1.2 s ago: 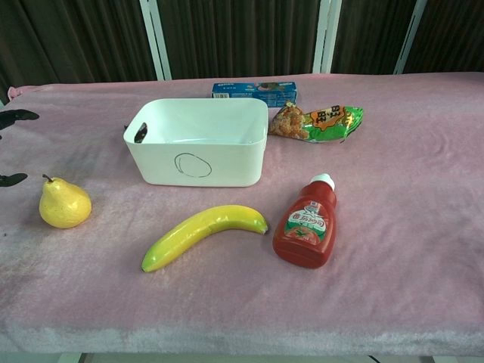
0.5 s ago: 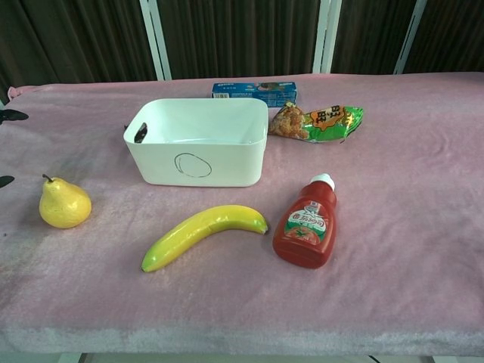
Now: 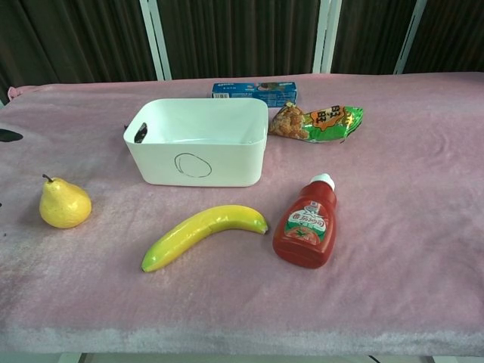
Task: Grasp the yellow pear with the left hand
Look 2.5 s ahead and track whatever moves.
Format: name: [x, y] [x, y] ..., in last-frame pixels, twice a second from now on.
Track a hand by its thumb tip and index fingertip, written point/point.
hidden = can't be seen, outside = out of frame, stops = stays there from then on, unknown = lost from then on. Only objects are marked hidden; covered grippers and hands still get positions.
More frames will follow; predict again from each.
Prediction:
yellow pear: [64, 204] [65, 204] [65, 209] [62, 207] [77, 133] [127, 79]
robot hand: [1, 204]/[22, 137] [55, 207]/[66, 142] [83, 214]/[89, 172] [84, 212]/[87, 193] [103, 141]/[103, 125] [155, 89]/[155, 53]

